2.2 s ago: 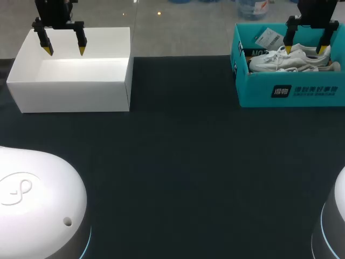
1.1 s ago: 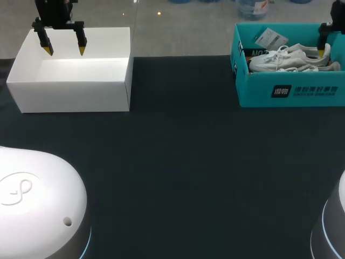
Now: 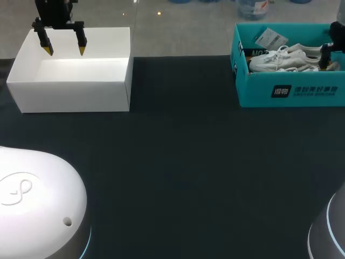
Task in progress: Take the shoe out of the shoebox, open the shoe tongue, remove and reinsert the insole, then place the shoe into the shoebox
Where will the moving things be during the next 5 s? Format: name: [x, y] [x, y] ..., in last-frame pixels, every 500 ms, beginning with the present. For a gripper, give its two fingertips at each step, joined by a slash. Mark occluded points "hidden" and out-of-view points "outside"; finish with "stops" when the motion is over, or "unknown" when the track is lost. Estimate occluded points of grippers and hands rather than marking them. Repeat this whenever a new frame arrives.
white sneaker: [296, 80] [296, 80] [299, 73] [304, 64] [308, 55] [316, 35] [313, 30] [313, 31] [300, 37] [281, 48] [254, 72]
robot's right gripper: [324, 74]/outside [325, 77]/[342, 76] [334, 79]/[339, 79] [341, 73]/[344, 73] outside outside outside outside outside [327, 33]/[330, 33] [301, 55]/[305, 55]

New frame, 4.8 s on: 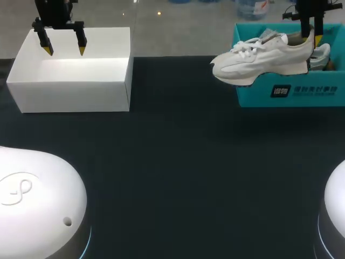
white sneaker: [265, 59] [238, 90] [216, 122] [204, 143] [199, 160] [196, 169] [194, 173] stops
robot's right gripper: [311, 46]/[314, 45] [287, 74]/[290, 73] [265, 105]/[268, 104] [254, 124]/[257, 123] [246, 141]/[249, 140] [241, 154]/[244, 154] [232, 156]/[244, 154] [224, 141]/[253, 132] [240, 137]/[269, 128] [248, 139]/[272, 123] [263, 147]/[275, 124]

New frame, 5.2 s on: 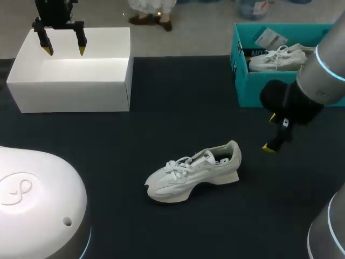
robot's right gripper: [267, 149]/[273, 125] [279, 151]/[273, 123] [283, 160]/[277, 133] [286, 160]/[281, 135] [286, 159]/[285, 134] [287, 161]/[285, 136] [287, 166]/[284, 141] [287, 167]/[286, 143] [286, 168]/[285, 144] stops

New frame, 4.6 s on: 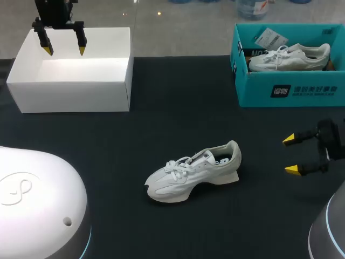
robot's right gripper: [286, 170]/[284, 146] [286, 169]/[284, 145] [271, 169]/[268, 145] [267, 167]/[265, 144] [287, 172]/[286, 147] [292, 170]/[290, 145] [290, 170]/[288, 146] [276, 170]/[271, 146] [255, 169]/[249, 147] [242, 169]/[234, 147] [232, 174]/[224, 152]

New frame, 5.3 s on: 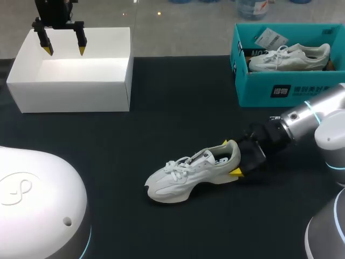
white sneaker: [194, 173] [198, 171] [202, 169] stops
robot's left gripper: [53, 54]/[81, 54] [54, 54]/[81, 54] [54, 54]/[81, 54] [53, 54]/[81, 54] [53, 54]/[81, 54] [54, 54]/[81, 54] [54, 54]/[81, 54] [54, 54]/[81, 54] [54, 54]/[81, 54] [50, 57]/[79, 55] [48, 68]/[78, 64]
robot's right gripper: [229, 174]/[221, 153] [226, 176]/[218, 157] [233, 175]/[230, 156] [237, 179]/[237, 159] [238, 181]/[239, 161] [237, 179]/[236, 159] stops

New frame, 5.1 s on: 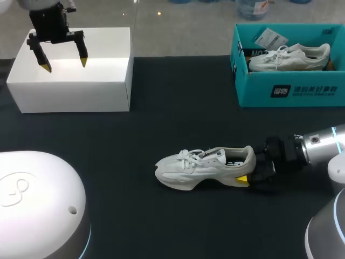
robot's left gripper: [54, 71]/[83, 66] [89, 95]/[120, 90] [121, 108]/[152, 105] [124, 106]/[155, 104] [142, 122]/[174, 118] [170, 139]/[202, 136] [190, 146]/[221, 148] [205, 151]/[234, 154] [193, 150]/[221, 155] [192, 152]/[219, 157] [196, 155]/[217, 160]

